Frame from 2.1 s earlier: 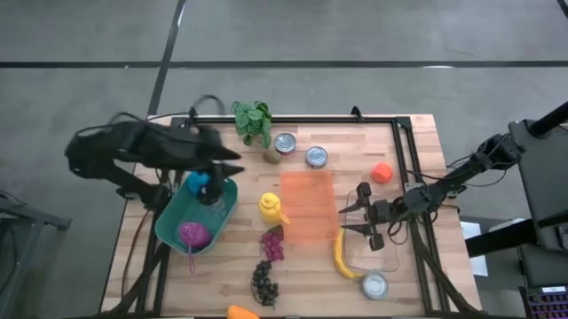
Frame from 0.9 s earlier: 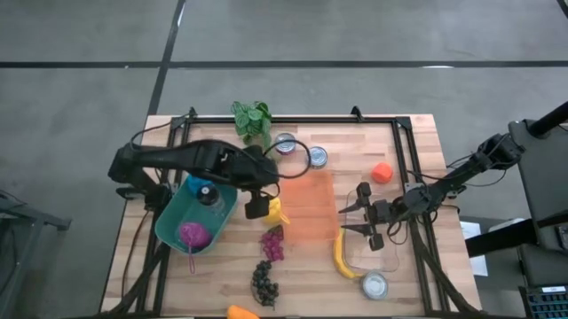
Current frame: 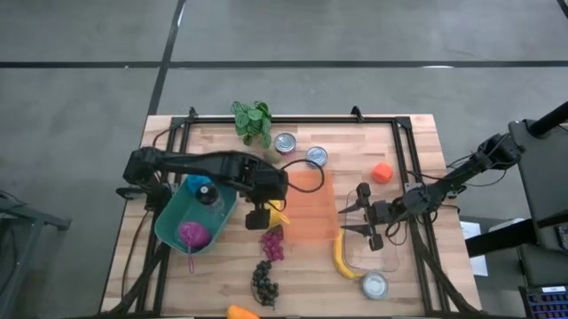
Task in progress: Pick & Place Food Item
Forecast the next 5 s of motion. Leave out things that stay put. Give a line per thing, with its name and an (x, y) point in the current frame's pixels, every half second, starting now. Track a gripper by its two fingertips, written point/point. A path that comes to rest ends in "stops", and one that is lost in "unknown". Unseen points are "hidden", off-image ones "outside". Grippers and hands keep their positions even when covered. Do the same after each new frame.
yellow bottle: (271, 209) (271, 209) (271, 209) (271, 209) (271, 209) (270, 210) (269, 210) (268, 211) (265, 208) (260, 195) (243, 177)
robot's left gripper: (268, 192)/(268, 212) (271, 188)/(271, 208) (273, 192)/(272, 211) (271, 195)/(270, 214) (269, 196)/(269, 209) (267, 197)/(267, 206) (268, 200)/(268, 204) (268, 200)/(268, 204) (264, 196)/(264, 200) (258, 181)/(259, 185) (241, 152)/(242, 156)

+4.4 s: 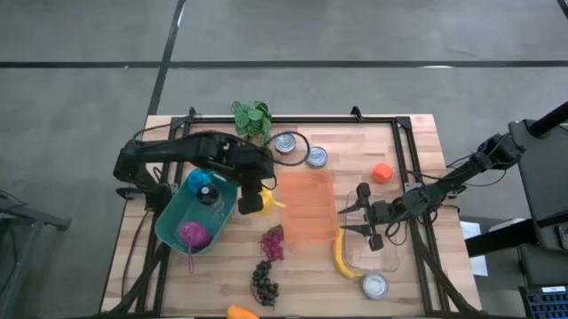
yellow bottle: (262, 198) (245, 180) (228, 162) (214, 162) (198, 170) (175, 180) (160, 183) (169, 188) (189, 193) (176, 191) (155, 186)
robot's left gripper: (260, 184)/(261, 188) (244, 154)/(246, 159) (207, 141)/(208, 144) (181, 136)/(183, 138) (164, 140)/(164, 142) (143, 154)/(142, 156) (123, 157)/(121, 159) (139, 164)/(137, 167) (166, 166)/(166, 169) (161, 167)/(160, 171) (122, 165)/(119, 171)

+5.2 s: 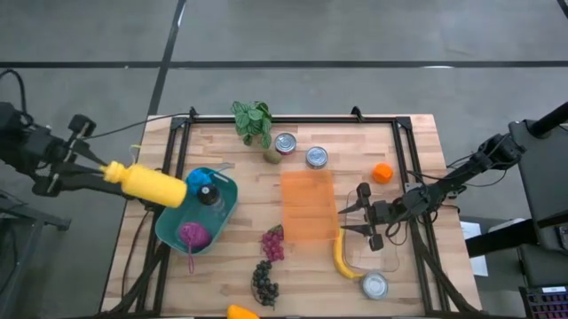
yellow bottle: (146, 184) (160, 191) (174, 197) (169, 179) (162, 174) (167, 180) (187, 210) (181, 237) (158, 262) (143, 281) (155, 274)
robot's left gripper: (110, 166)/(107, 171) (143, 184)/(140, 189) (148, 181)/(145, 185) (138, 160)/(136, 165) (130, 149)/(128, 152) (136, 154)/(136, 155) (166, 172)/(167, 172) (171, 212)/(174, 212) (142, 240)/(145, 241) (132, 246)/(136, 247) (139, 232)/(142, 232)

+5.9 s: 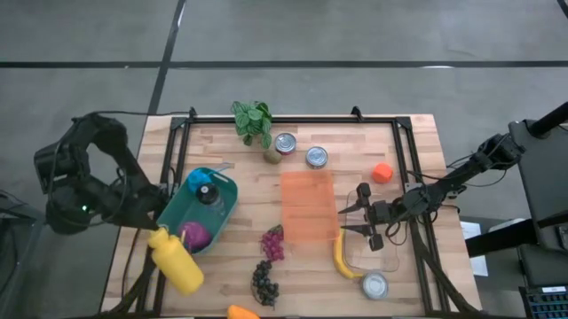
yellow bottle: (177, 261) (199, 227) (209, 193) (209, 204) (209, 218) (209, 221) (207, 220) (205, 219) (204, 220) (204, 223) (206, 226)
robot's left gripper: (157, 228)/(159, 228) (176, 199)/(176, 202) (180, 168)/(180, 172) (182, 182)/(183, 185) (192, 204)/(193, 209) (199, 211)/(198, 216) (200, 212)/(200, 217) (201, 211)/(200, 216) (200, 212)/(200, 216) (200, 213)/(199, 218) (204, 217)/(204, 221)

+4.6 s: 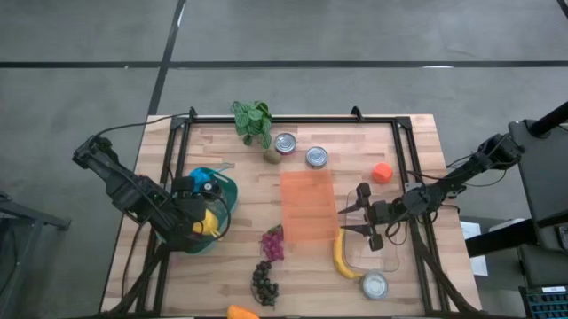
robot's left gripper: (201, 214)/(200, 219) (205, 217)/(205, 222) (205, 218)/(205, 222) (206, 216)/(206, 221) (206, 216)/(206, 221) (204, 217)/(205, 222) (204, 217)/(204, 226) (201, 217)/(202, 228) (200, 213)/(200, 223) (207, 187)/(209, 198) (218, 160)/(223, 169)

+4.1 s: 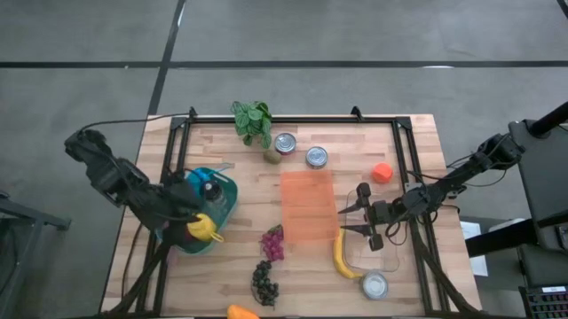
robot's left gripper: (201, 208)/(202, 219) (208, 182)/(211, 193) (222, 156)/(226, 165) (226, 144)/(229, 153) (215, 141)/(217, 150) (220, 160)/(222, 170) (216, 227)/(213, 246) (220, 265)/(215, 293) (229, 286)/(224, 314) (234, 307)/outside (233, 310)/outside

